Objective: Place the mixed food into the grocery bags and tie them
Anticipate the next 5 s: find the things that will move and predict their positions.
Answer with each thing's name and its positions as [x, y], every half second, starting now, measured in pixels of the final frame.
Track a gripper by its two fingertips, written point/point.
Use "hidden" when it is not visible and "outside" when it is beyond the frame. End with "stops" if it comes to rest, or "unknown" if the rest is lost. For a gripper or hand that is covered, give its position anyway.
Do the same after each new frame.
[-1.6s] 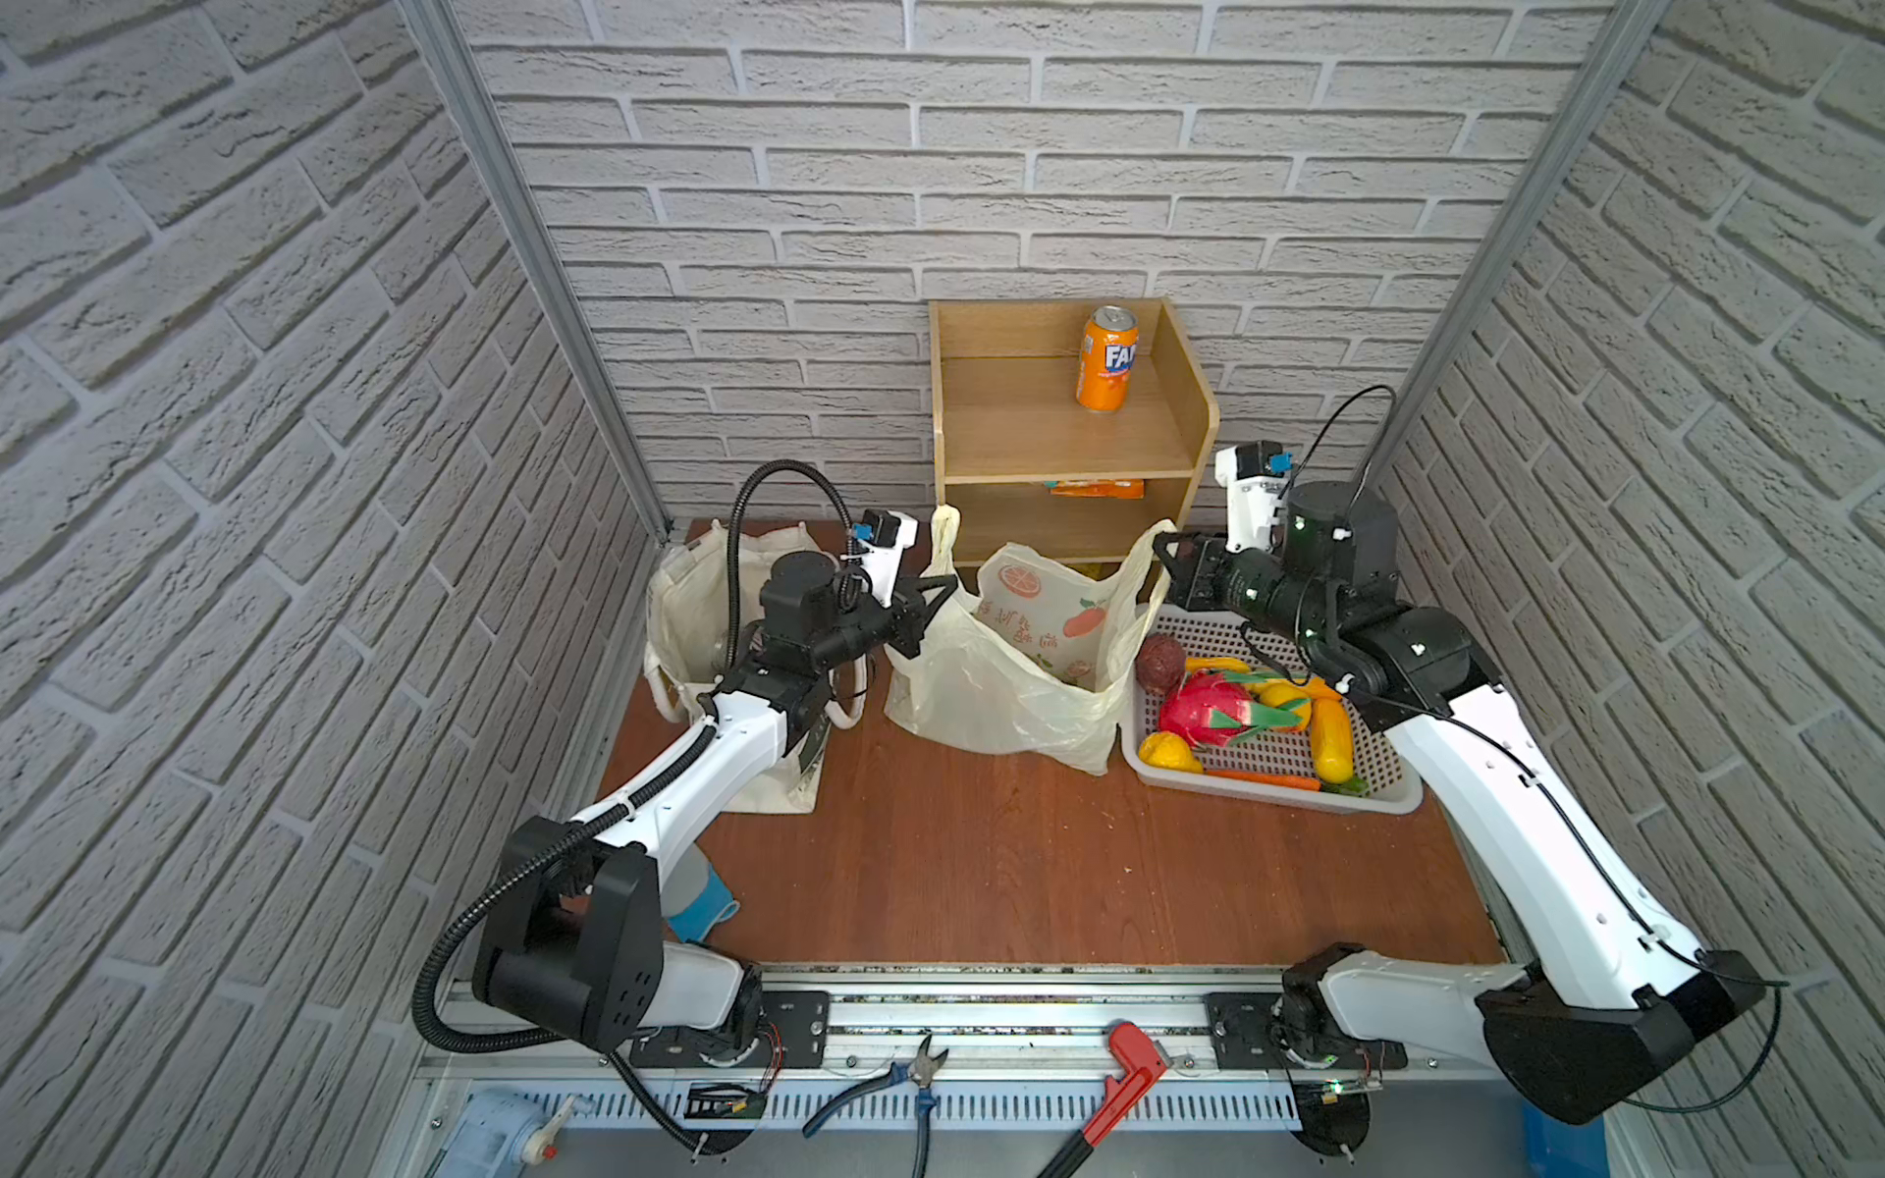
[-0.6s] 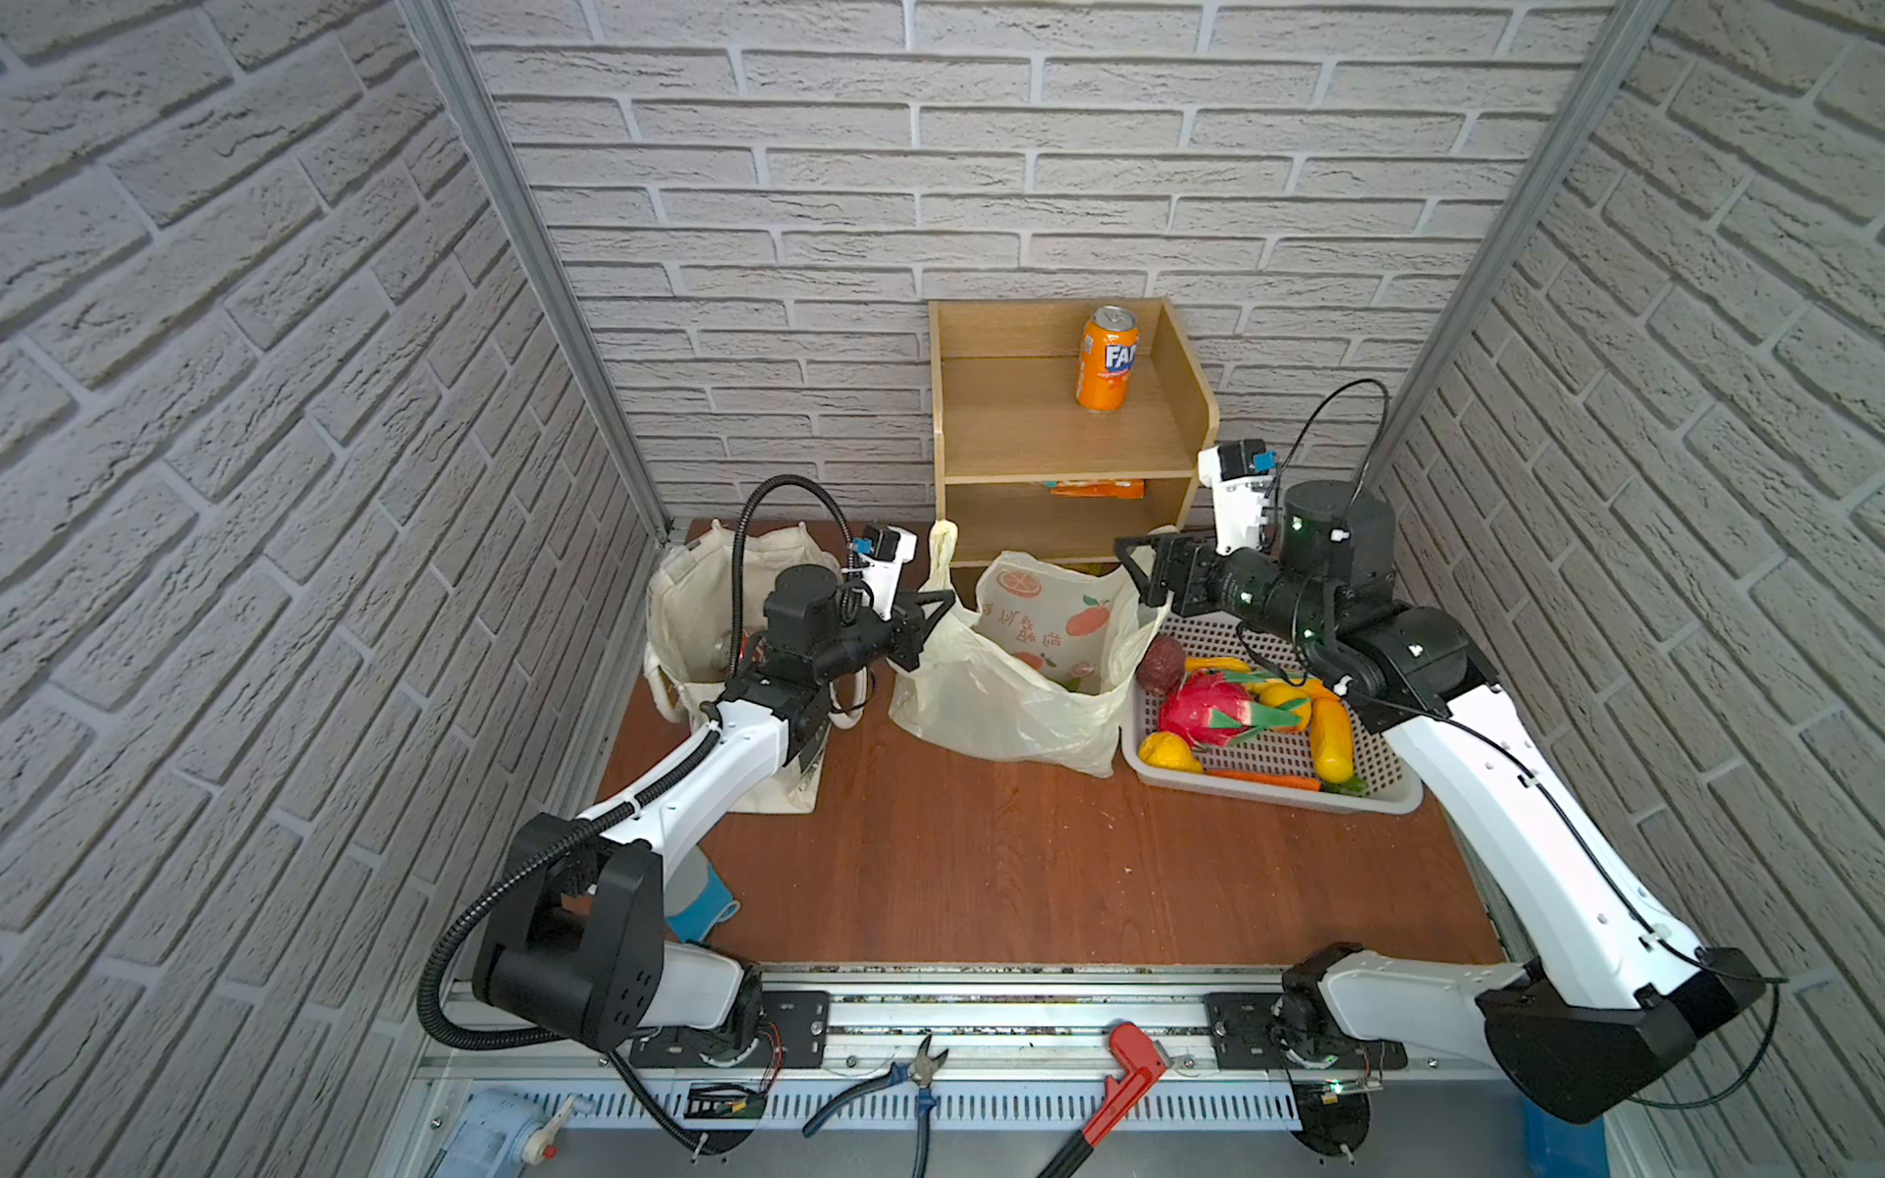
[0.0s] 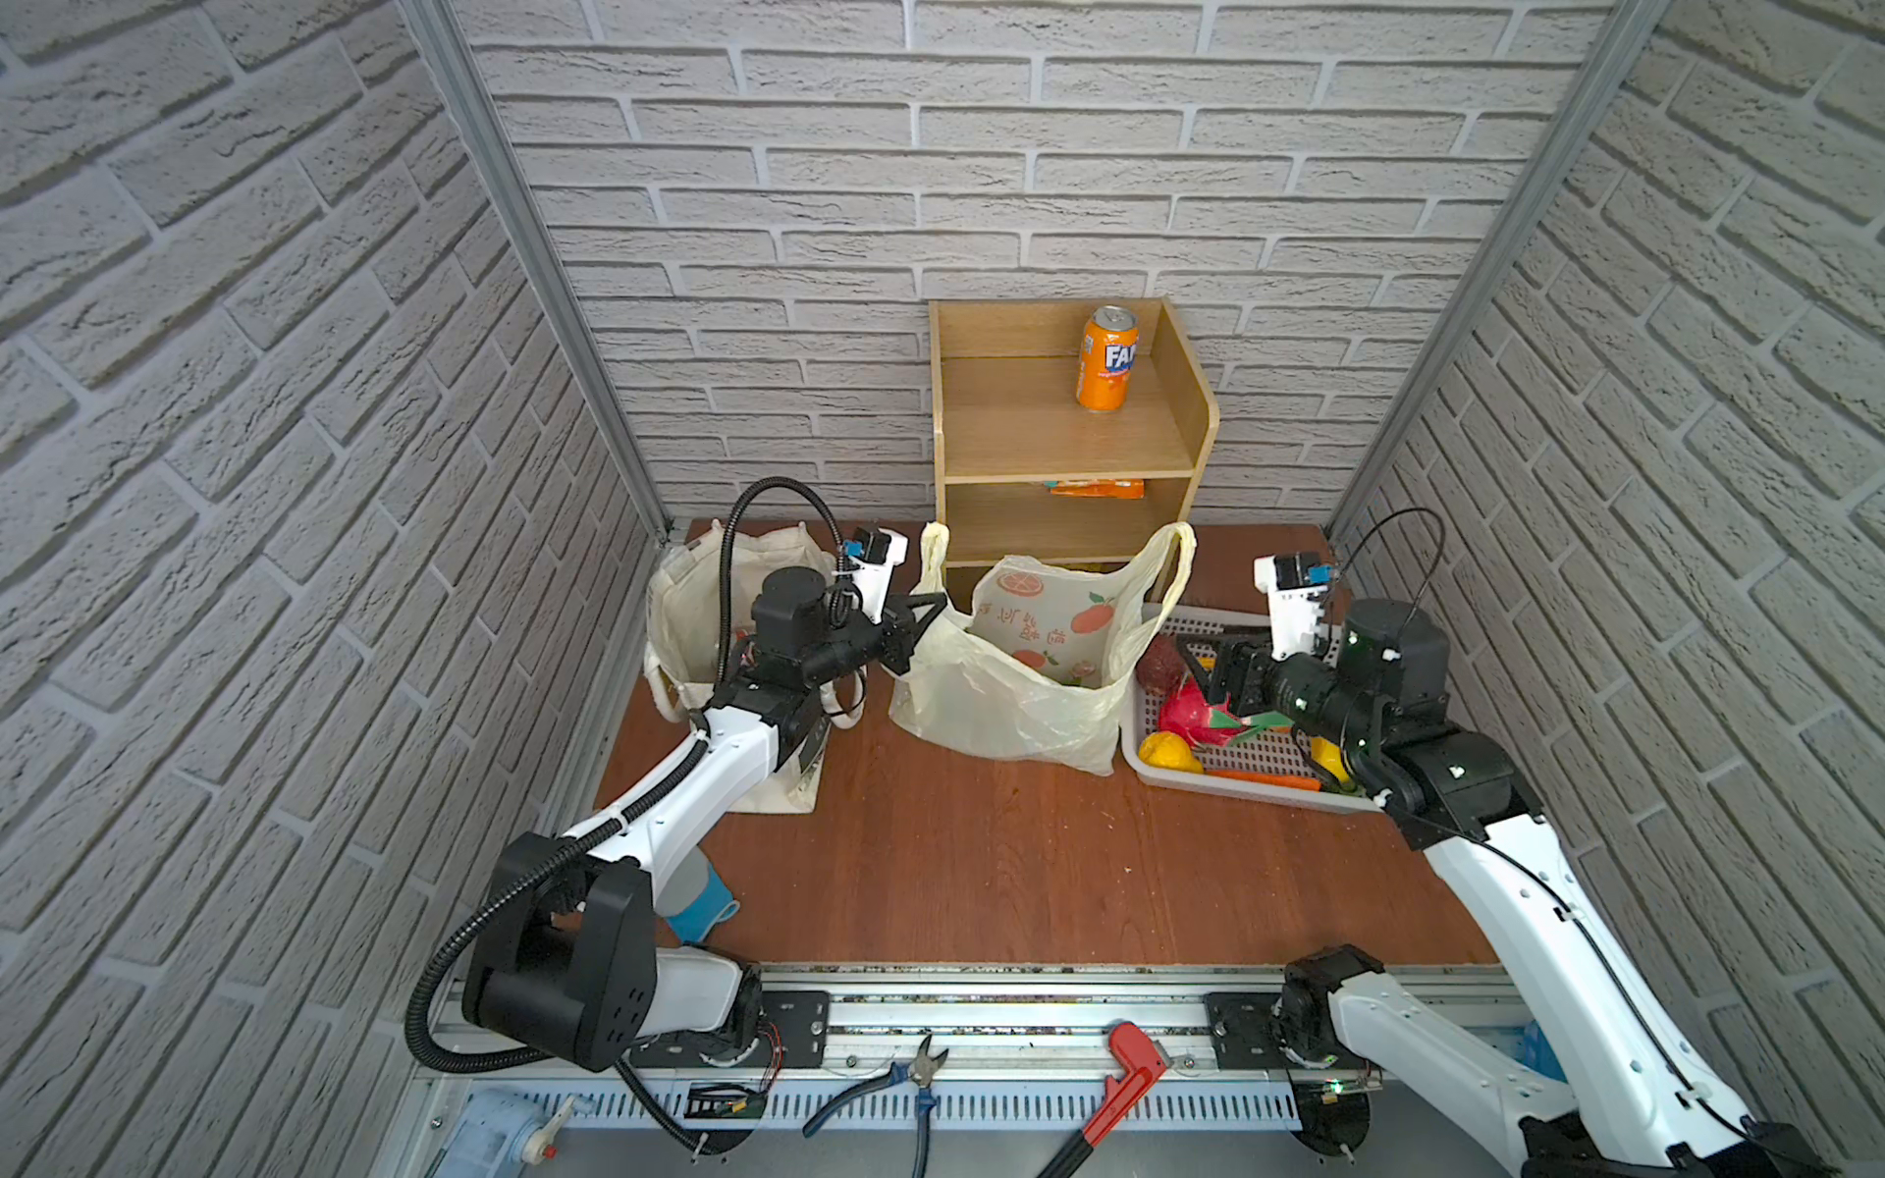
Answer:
robot's right gripper: [1177, 640]/[1221, 633] [1128, 674]/[1156, 668] [1105, 606]/[1118, 604] [1131, 611]/[1170, 601] [1139, 637]/[1183, 626] [1107, 600]/[1144, 592] [1150, 592]/[1190, 588] [1188, 571]/[1230, 558] [1155, 496]/[1183, 488] [1121, 493]/[1122, 492] [1073, 519]/[1075, 518]

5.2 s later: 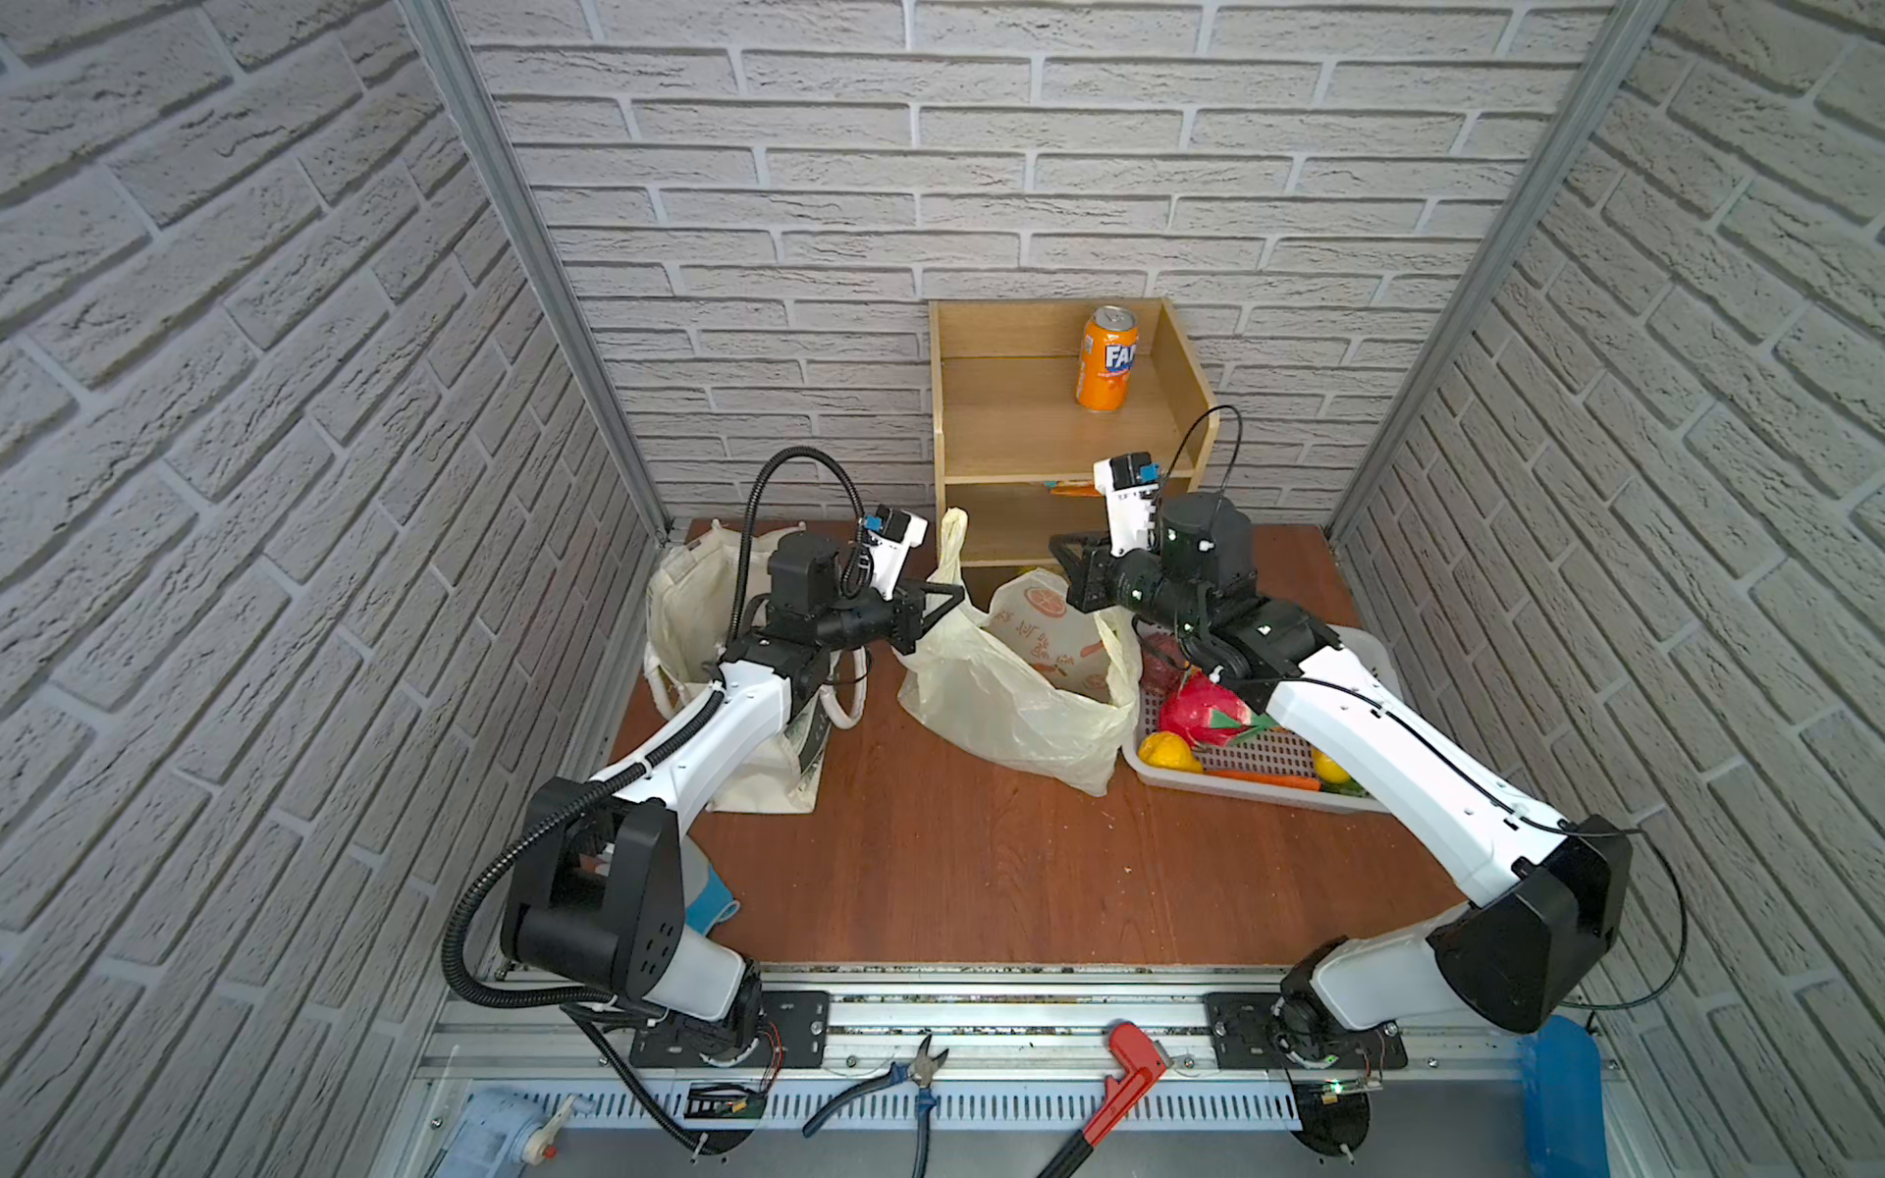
robot's right gripper: [1050, 542]/[1054, 541] [1098, 527]/[1144, 516] [1144, 641]/[1193, 620] [1123, 668]/[1171, 651] [1110, 639]/[1157, 621] [1100, 610]/[1148, 591] [1087, 579]/[1105, 572] [1107, 587]/[1108, 587] [1105, 625]/[1107, 624] [1063, 614]/[1112, 585] [1132, 628]/[1171, 604]

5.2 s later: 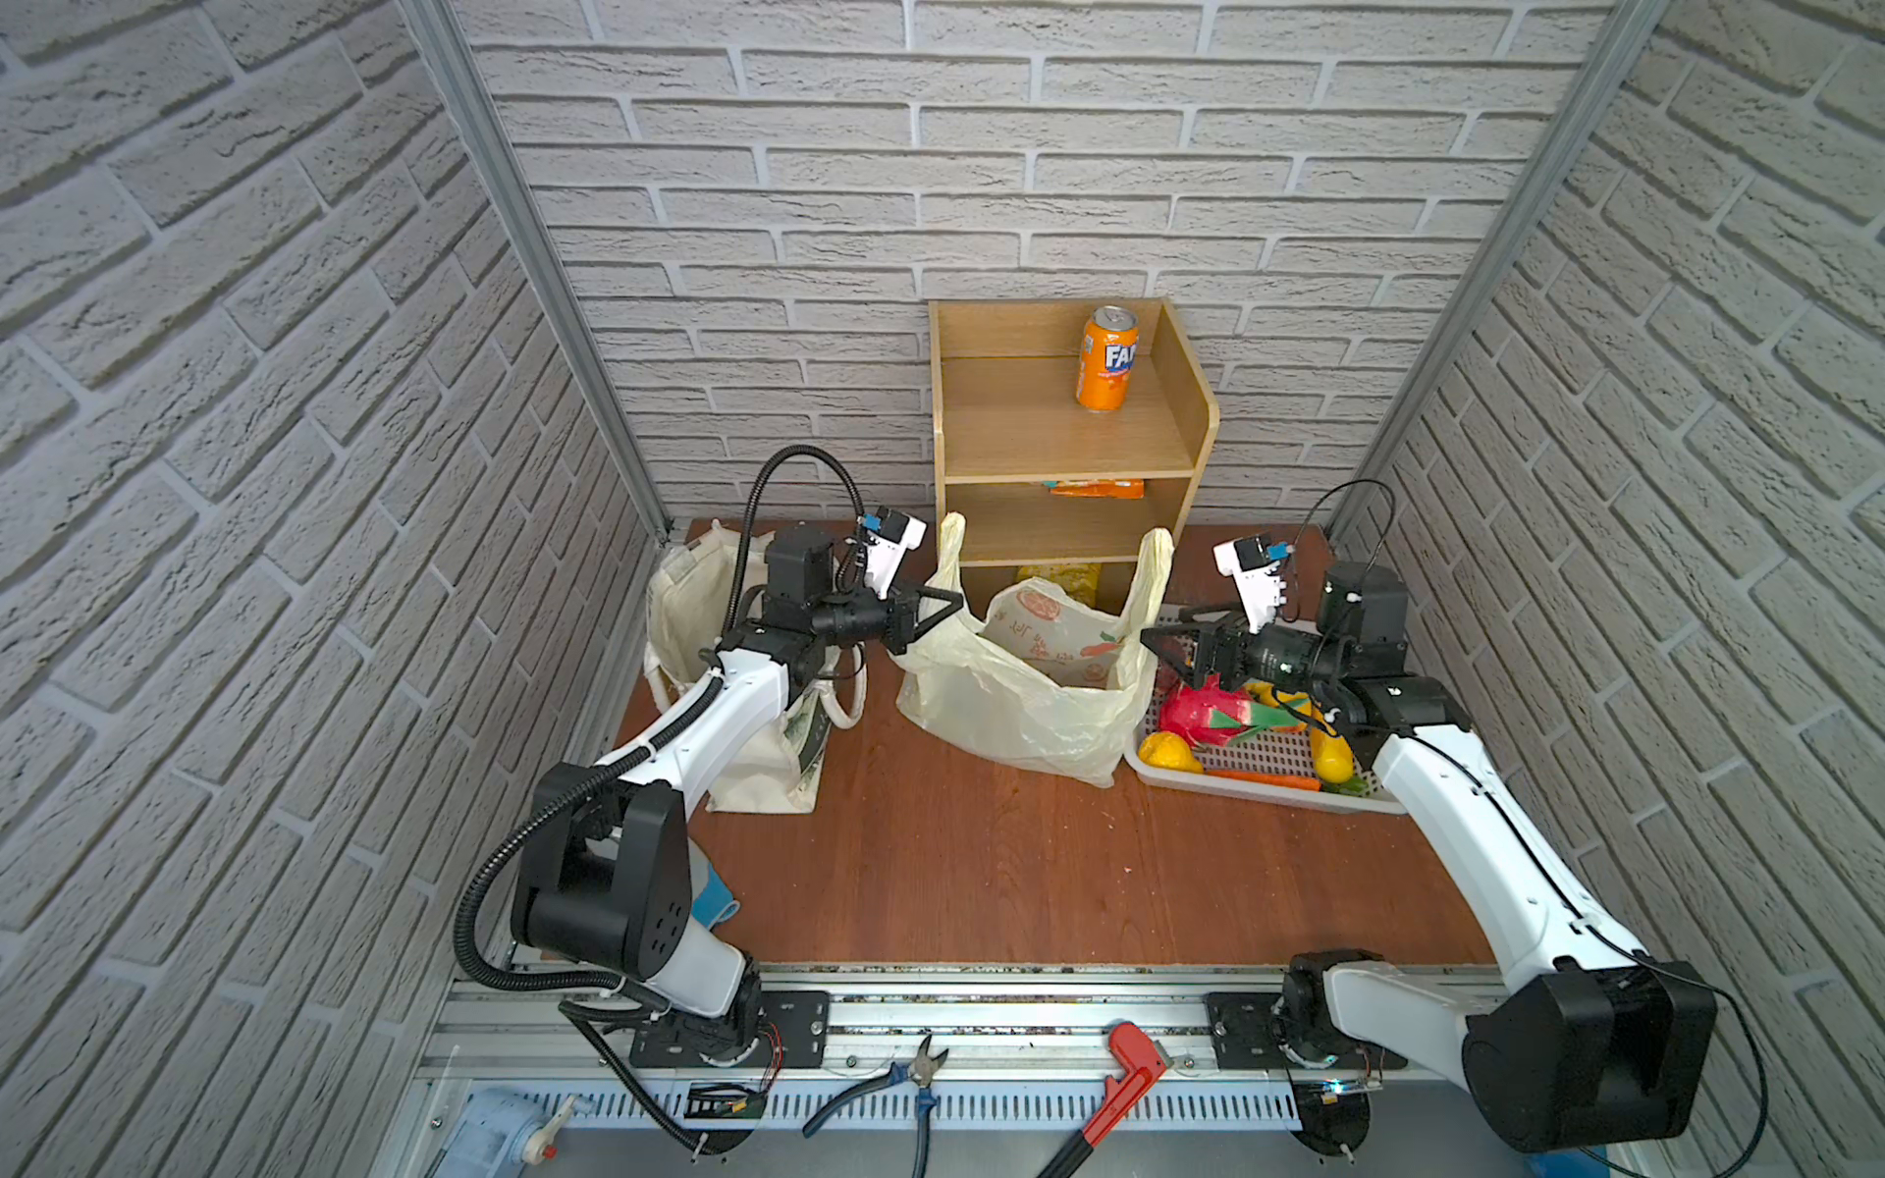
pale yellow plastic bag: [1028, 674] [1028, 677] [1031, 677] [1030, 675] [1022, 677] [1016, 671] [1007, 675] [998, 679] stops
robot's left gripper: [960, 602]/[960, 602] [965, 609]/[965, 609] [968, 613]/[969, 613] [968, 611]/[968, 611] [976, 622]/[976, 622] [979, 629]/[979, 629] [980, 627]/[981, 627] [973, 639]/[982, 646] [961, 624]/[978, 638] stops
robot's right gripper: [1142, 635]/[1178, 617] [1130, 631]/[1153, 620] [1116, 615]/[1130, 610] [1117, 613]/[1119, 613] [1068, 638]/[1069, 637] [1052, 620]/[1054, 618] [1031, 619]/[1032, 617] [1031, 617]/[1032, 615] [1022, 626]/[1023, 624] [1008, 638]/[1008, 636] [1009, 637]/[1010, 635]

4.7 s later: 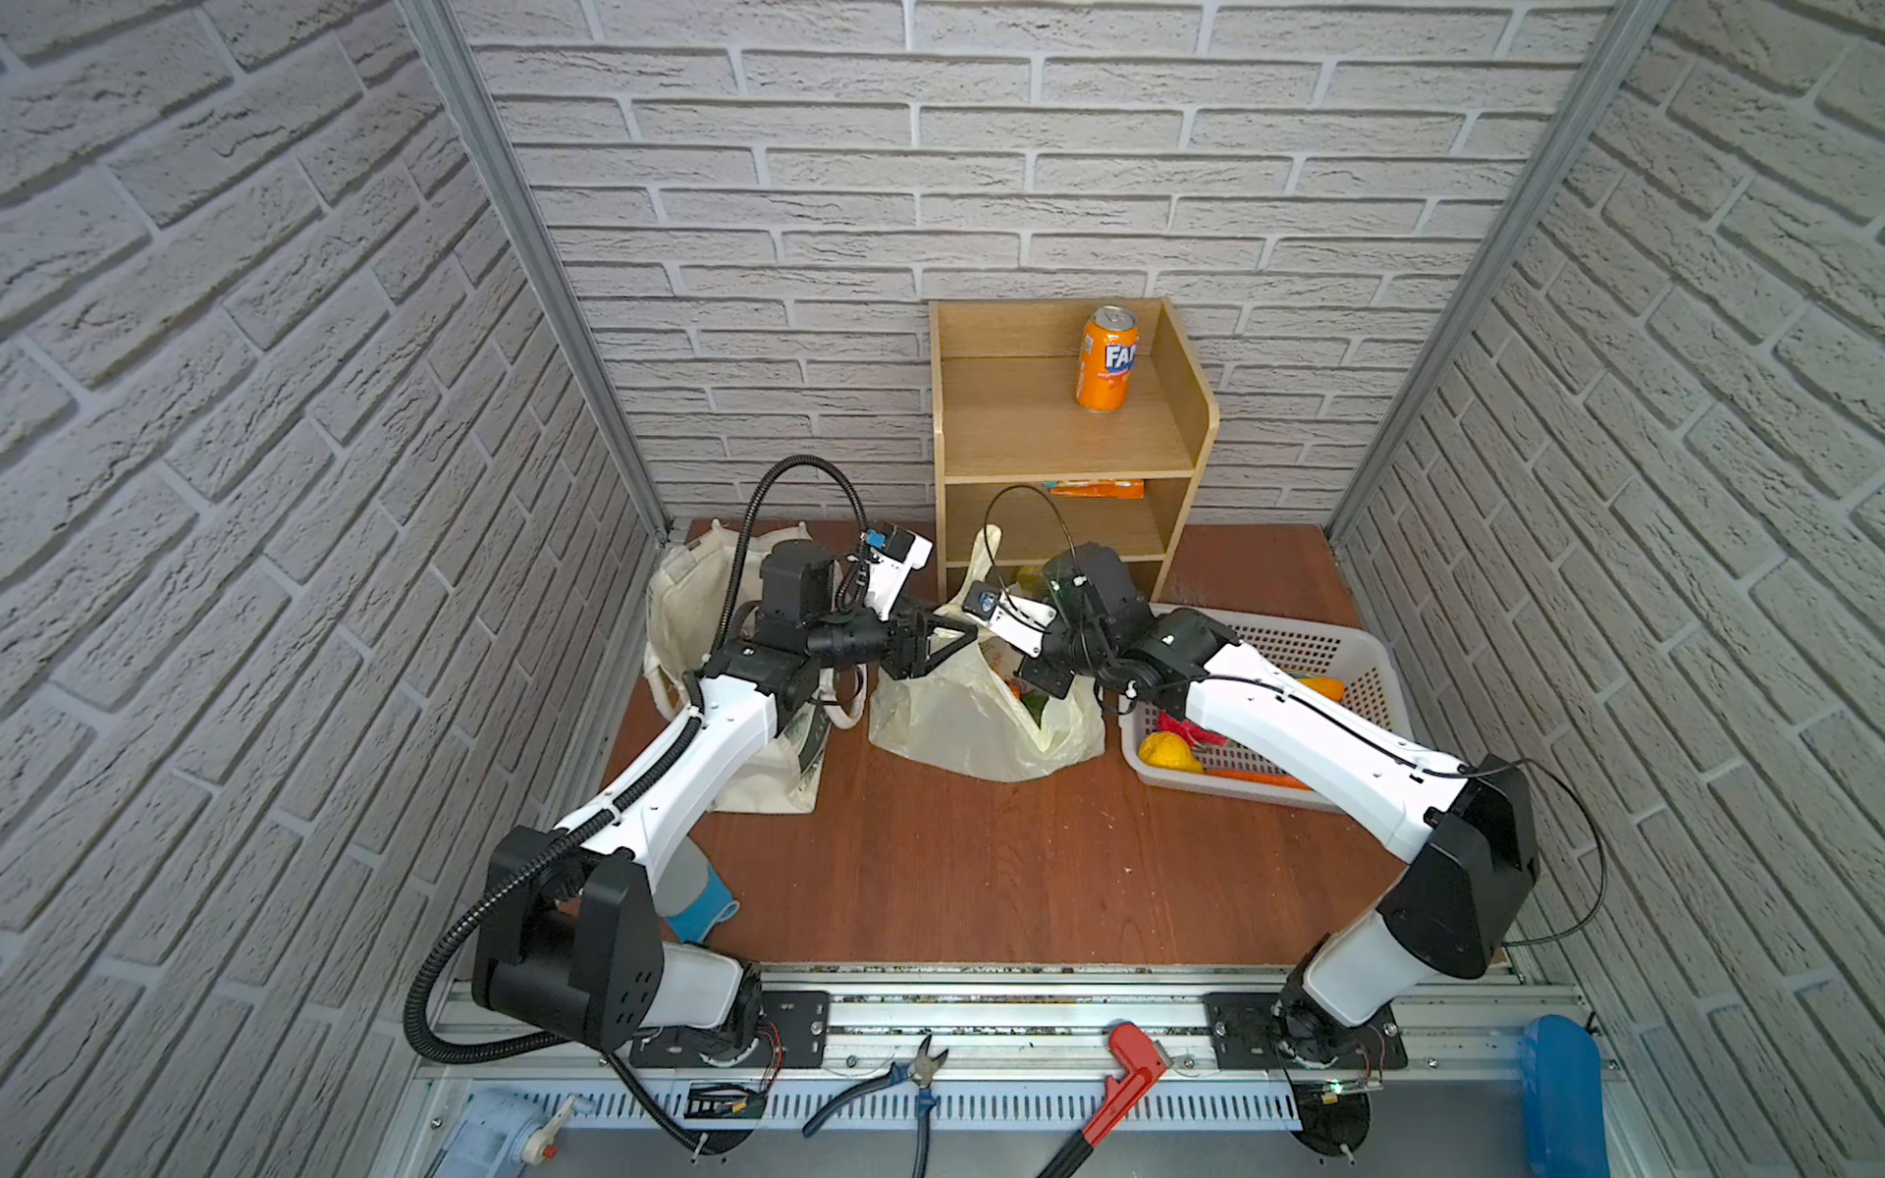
robot's right gripper: [1008, 639]/[1008, 637] [1010, 636]/[1011, 634] [1010, 635]/[1011, 633] [1011, 634]/[1012, 632] [1044, 644]/[1071, 609] [1025, 559]/[1056, 546] [977, 531]/[1001, 528] [978, 537]/[981, 537] [988, 550]/[989, 550] [1002, 589]/[1003, 589] [995, 650]/[997, 649]

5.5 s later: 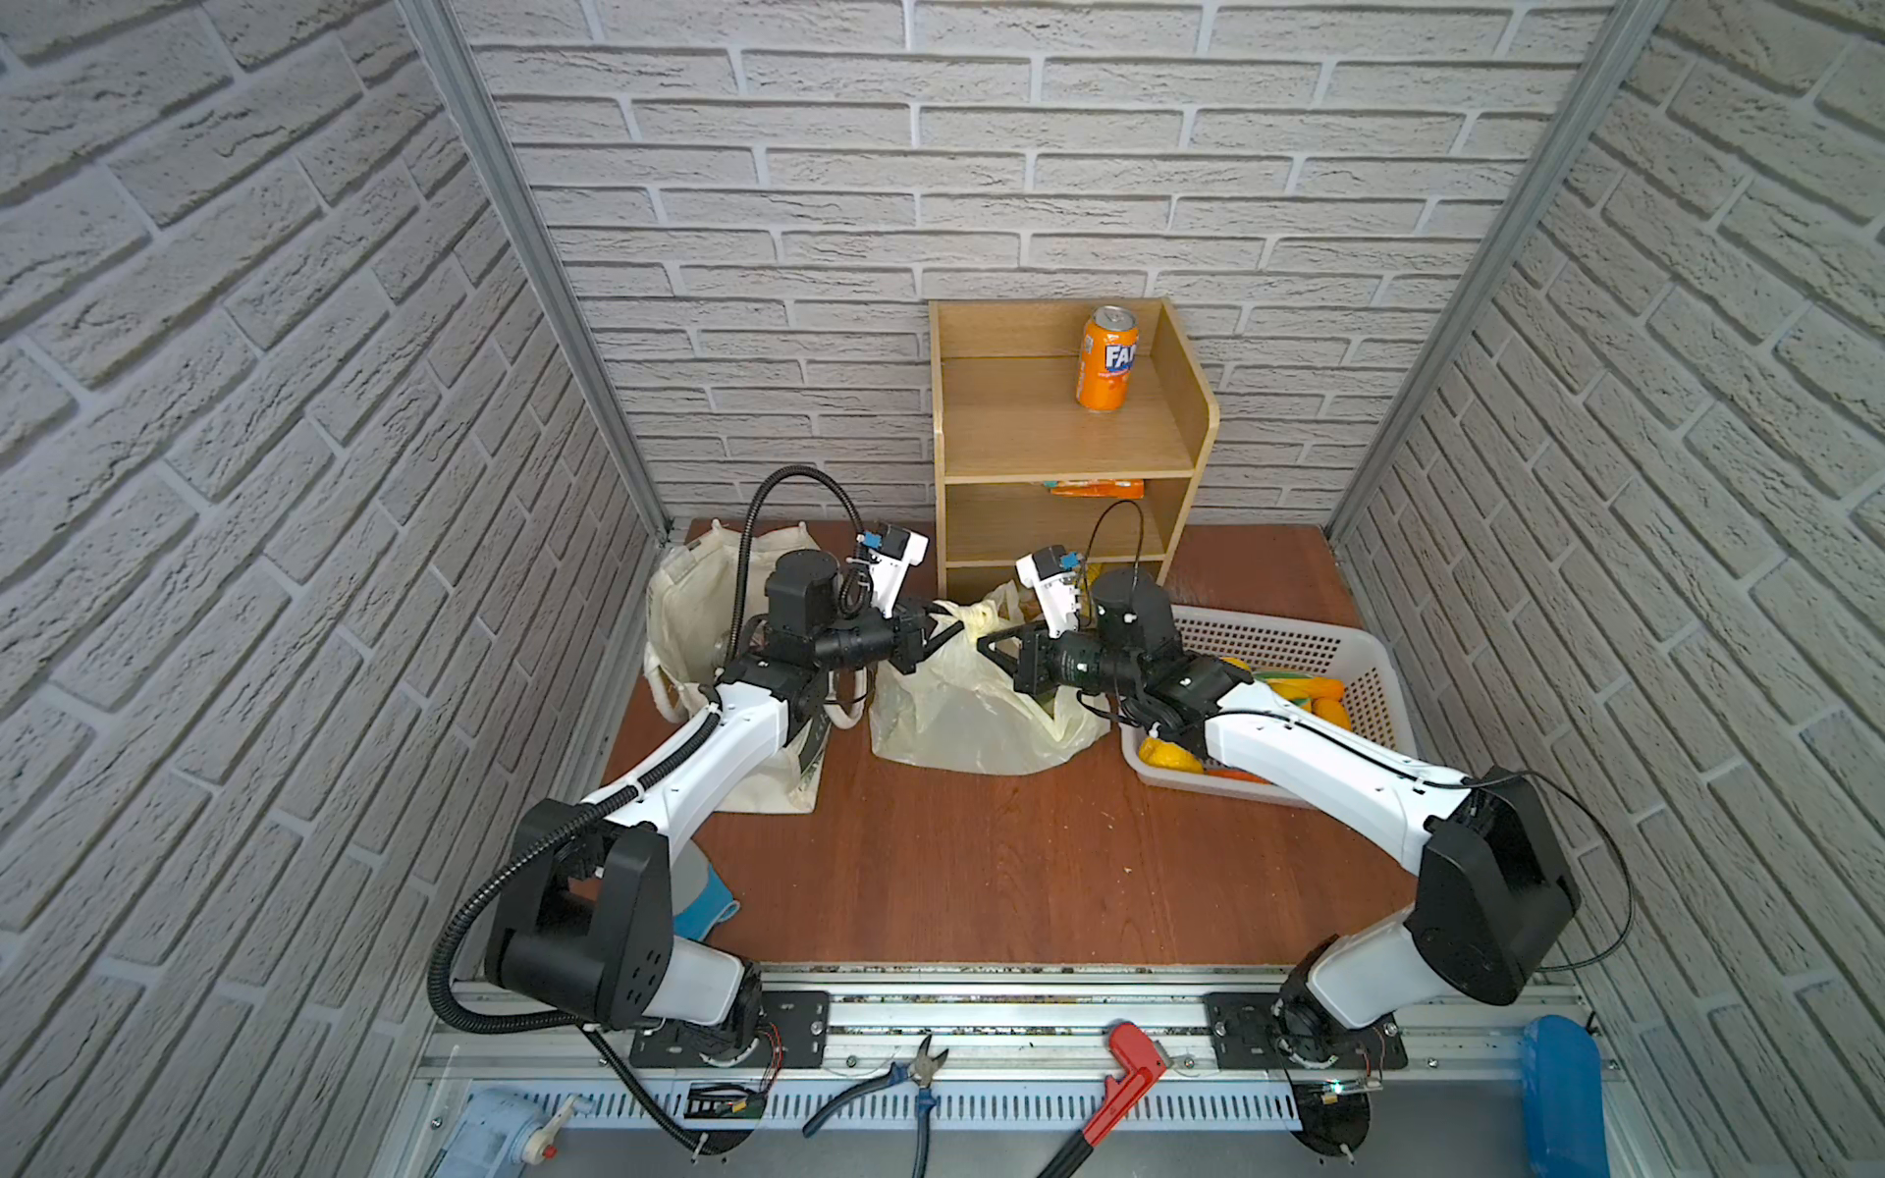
robot's left gripper: [969, 616]/[969, 616] [966, 624]/[973, 630] [958, 629]/[977, 644] [973, 635]/[997, 655] [979, 637]/[1003, 656] [1002, 646]/[1006, 649] [1008, 642]/[1008, 642] [1005, 628]/[1013, 635] [1009, 624]/[1032, 643] [1012, 642]/[1034, 664] [1031, 650]/[1031, 650]
robot's right gripper: [978, 646]/[980, 646] [989, 662]/[991, 661] [996, 667]/[998, 667] [995, 668]/[997, 668] [996, 671]/[998, 670] [999, 678]/[1000, 677] [1032, 663]/[1033, 662] [1044, 681]/[1045, 681] stops

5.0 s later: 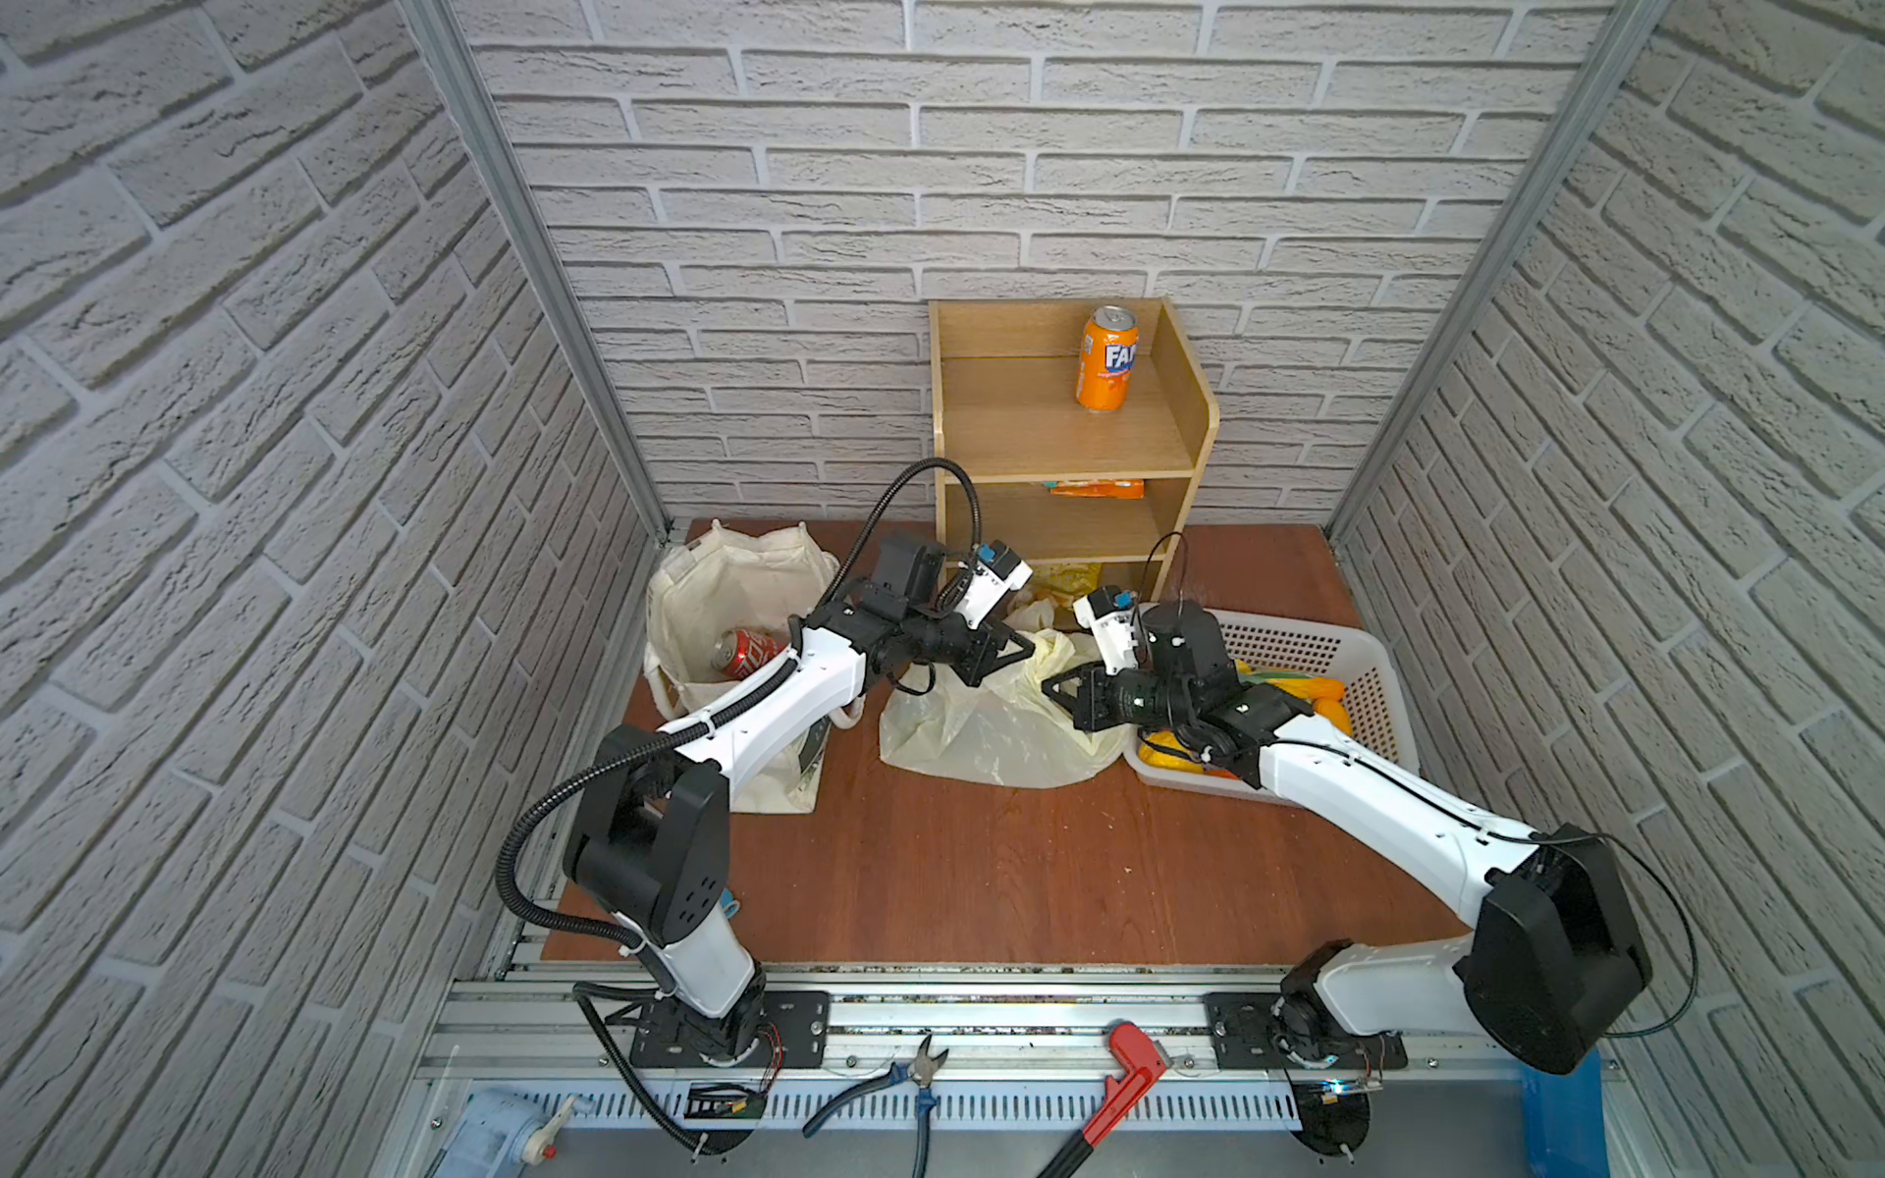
pale yellow plastic bag: [1001, 704] [1001, 696] [998, 698] [998, 698] [998, 699] [998, 701] [1002, 694] [1010, 680] [1010, 677] [1024, 676] [1031, 671]
robot's left gripper: [1031, 650]/[1031, 650] [1015, 640]/[1015, 640] [1014, 640]/[1014, 640] [1014, 638]/[1015, 638] [1018, 643]/[1019, 643] [1031, 663]/[1031, 664] [1018, 671]/[1031, 687] [939, 620]/[974, 642] [960, 633]/[989, 647] [999, 645]/[1025, 662] [939, 597]/[974, 617]
robot's right gripper: [1042, 688]/[1044, 688] [1082, 663]/[1107, 670] [1033, 643]/[1051, 668] [1020, 641]/[1037, 669] [1011, 620]/[1024, 650] [1005, 608]/[1010, 635] [1006, 616]/[1007, 618] [1011, 609]/[1010, 611] [1011, 598]/[1006, 605] [1012, 596]/[1009, 599] [1026, 607]/[1026, 608]

